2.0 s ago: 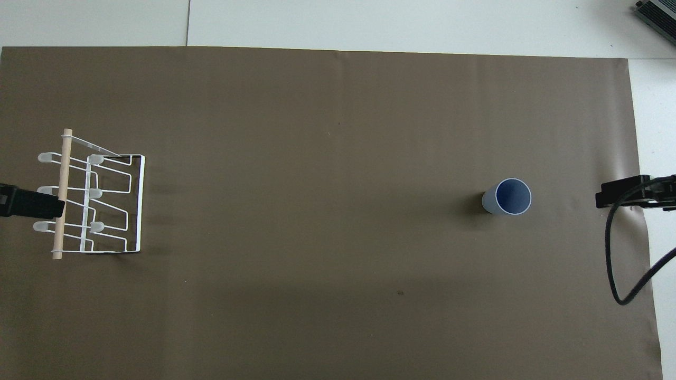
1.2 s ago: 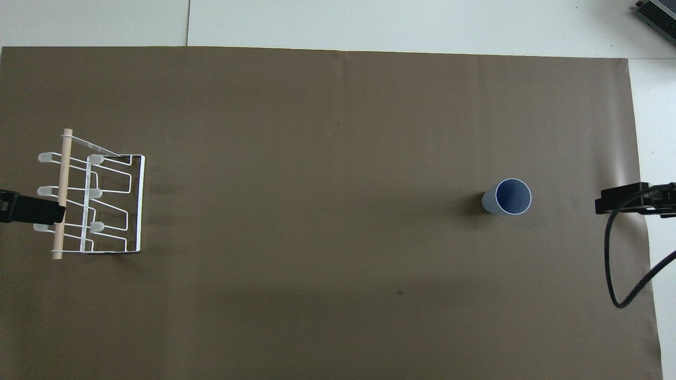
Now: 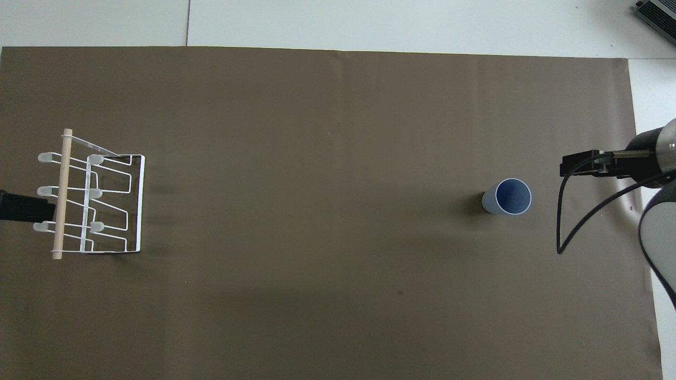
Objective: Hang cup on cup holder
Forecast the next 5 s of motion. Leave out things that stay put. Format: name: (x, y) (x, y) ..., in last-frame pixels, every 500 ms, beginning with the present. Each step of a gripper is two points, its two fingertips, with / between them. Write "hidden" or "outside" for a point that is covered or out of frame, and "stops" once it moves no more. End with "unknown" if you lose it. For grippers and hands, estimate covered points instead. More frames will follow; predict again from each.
blue plastic cup: (507, 197) (507, 197) (507, 197) (507, 197) (507, 197) (507, 202) (502, 190) (472, 184) (425, 183) (361, 184) (328, 185)
robot's left gripper: (44, 210)/outside (24, 207)/outside (26, 200)/outside (39, 196)/outside (44, 198)/outside (48, 202)/outside (48, 202)/outside (55, 202)/outside (97, 193)/(41, 230) (167, 185)/(132, 244) (224, 169)/(215, 238)
robot's right gripper: (615, 171)/(562, 169) (563, 171)/(521, 179) (547, 182)/(509, 189) (548, 186)/(510, 196) (547, 193)/(518, 203) (526, 199)/(524, 200) (525, 183)/(524, 183) (494, 182)/(493, 182) (447, 182)/(446, 183) (388, 190)/(387, 190) (351, 193)/(351, 192)

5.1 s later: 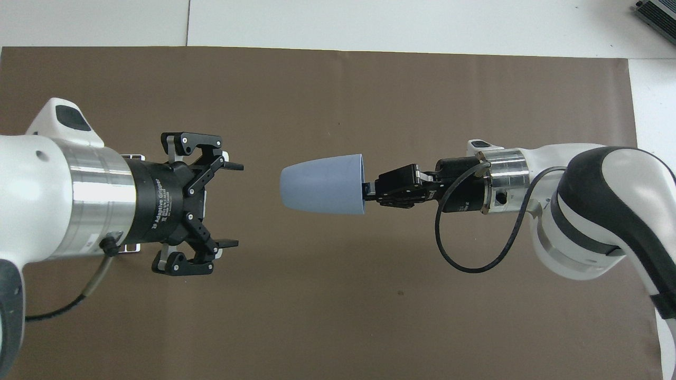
blue plastic cup: (323, 185) (316, 193) (316, 194) (317, 195) (320, 198) (330, 203) (320, 202) (271, 200) (212, 201) (149, 190) (99, 167)
robot's left gripper: (237, 169)/(233, 237) (267, 165)/(277, 232) (297, 165)/(313, 229) (301, 172)/(315, 223) (303, 173)/(316, 223) (313, 180)/(324, 230) (309, 178)/(320, 228) (258, 171)/(267, 218) (191, 172)/(182, 216) (129, 160)/(112, 202) (107, 144)/(87, 182)
robot's right gripper: (348, 194)/(348, 193) (342, 202)/(342, 201) (342, 202)/(342, 202) (343, 203)/(343, 203) (344, 204)/(344, 203) (347, 206)/(346, 198) (370, 212)/(359, 201) (412, 203)/(393, 198) (484, 190)/(451, 197) (534, 182)/(492, 189) (595, 170)/(542, 172)

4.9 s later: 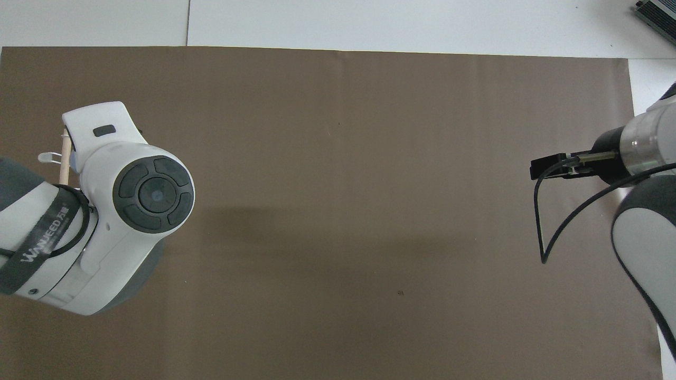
blue plastic cup: (99, 169) (93, 150) (79, 132) (80, 141) (88, 148) (92, 154) hidden (114, 168) hidden hidden (113, 169)
robot's left gripper: (107, 145)/(86, 184) (105, 131)/(83, 168) (84, 112)/(58, 145) (87, 125)/(63, 156) (94, 132)/(70, 161) (96, 138)/(71, 168) (100, 136)/(67, 171) (102, 137)/(65, 171) (108, 142)/(61, 174) (125, 152)/(58, 173) (85, 152)/(14, 168)
robot's right gripper: (584, 170)/(532, 173) (633, 175)/(574, 176) (634, 178)/(575, 179) (639, 180)/(580, 180) (639, 180)/(580, 180) (642, 181)/(583, 180) (641, 181)/(582, 180) (642, 183)/(583, 182) (650, 190)/(591, 188) (664, 193)/(605, 189) (660, 195)/(602, 191)

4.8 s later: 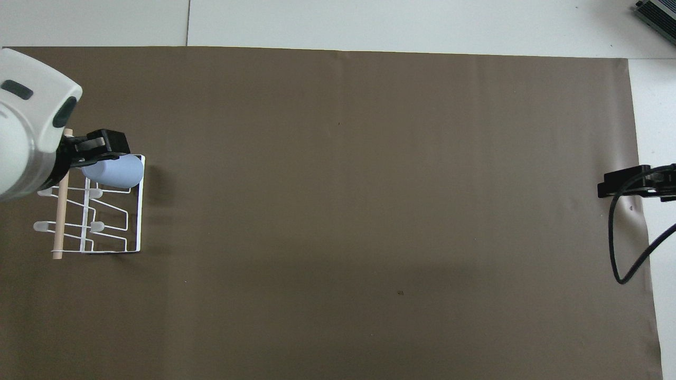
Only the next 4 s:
robot's left gripper: (111, 152)/(41, 169) (90, 169)/(20, 183) (99, 185)/(29, 199) (104, 187)/(35, 201) (109, 192)/(41, 202) (62, 194)/outside (49, 198)/outside (27, 202)/outside (36, 198)/outside
robot's right gripper: (662, 195)/(603, 191) (659, 195)/(600, 191) (656, 194)/(597, 191) (654, 196)/(595, 193) (654, 198)/(595, 195) (652, 200)/(594, 197) stops

